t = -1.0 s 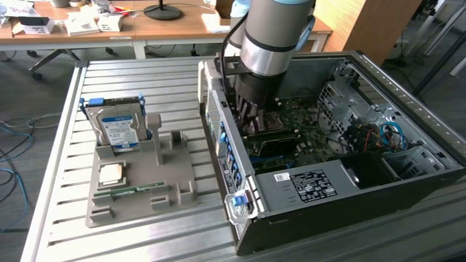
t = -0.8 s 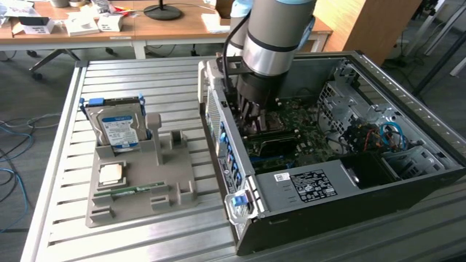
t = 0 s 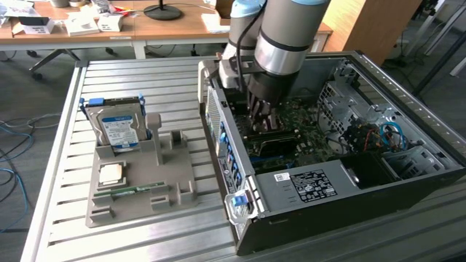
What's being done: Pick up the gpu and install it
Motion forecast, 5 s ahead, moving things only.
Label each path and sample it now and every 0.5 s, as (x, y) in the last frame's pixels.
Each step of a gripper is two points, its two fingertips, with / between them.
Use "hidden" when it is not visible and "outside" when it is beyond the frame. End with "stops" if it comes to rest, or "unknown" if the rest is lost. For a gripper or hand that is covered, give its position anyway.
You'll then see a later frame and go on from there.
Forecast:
gripper: (254, 132)/(254, 132) (260, 131)/(260, 131) (267, 130)/(267, 130) (272, 129)/(272, 129) (275, 128)/(275, 129) (275, 129)/(275, 129) (275, 130)/(275, 130) (274, 132)/(274, 132) stops

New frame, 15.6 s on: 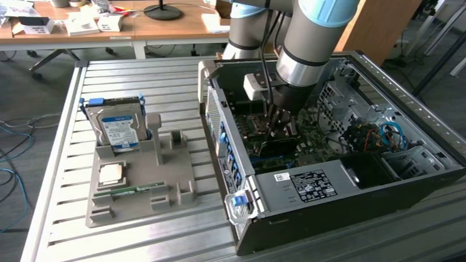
gripper: (271, 137)/(271, 137) (270, 137)/(271, 137) (270, 137)/(270, 137) (270, 137)/(270, 138) (270, 138)/(270, 138) (270, 138)/(270, 138) (270, 138)/(270, 138) (270, 138)/(270, 138) (271, 135)/(271, 135) (272, 131)/(272, 131) (273, 126)/(273, 127)

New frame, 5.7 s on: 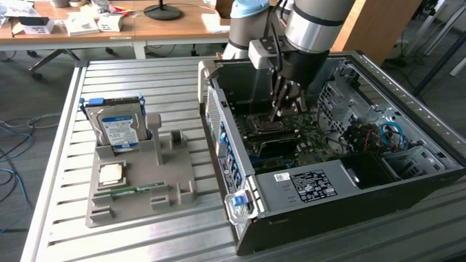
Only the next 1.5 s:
gripper: (276, 119)/(276, 119) (277, 113)/(278, 113) stops

